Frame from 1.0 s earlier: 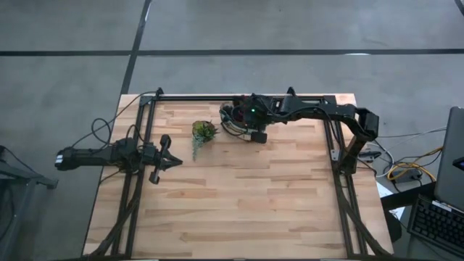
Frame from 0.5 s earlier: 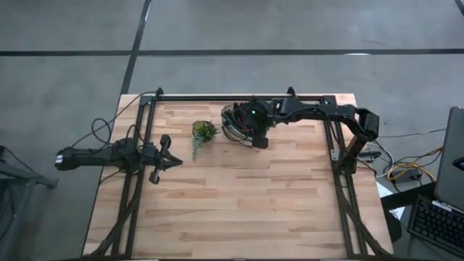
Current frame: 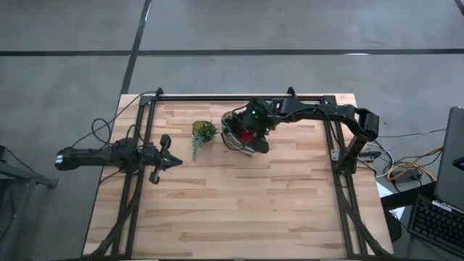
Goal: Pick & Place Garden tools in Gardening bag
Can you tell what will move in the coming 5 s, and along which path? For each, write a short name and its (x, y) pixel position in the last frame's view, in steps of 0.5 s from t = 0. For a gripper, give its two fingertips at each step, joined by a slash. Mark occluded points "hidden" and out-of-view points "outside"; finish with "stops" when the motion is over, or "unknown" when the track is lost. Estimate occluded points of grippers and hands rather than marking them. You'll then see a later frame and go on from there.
right gripper: (251, 135)/(249, 132) (252, 135)/(251, 132) (253, 140)/(252, 137) (254, 145)/(253, 142) (269, 147)/(269, 145) (286, 148)/(286, 146) (297, 151)/(297, 149) (299, 155)/(299, 154) (294, 157)/(293, 155) stops

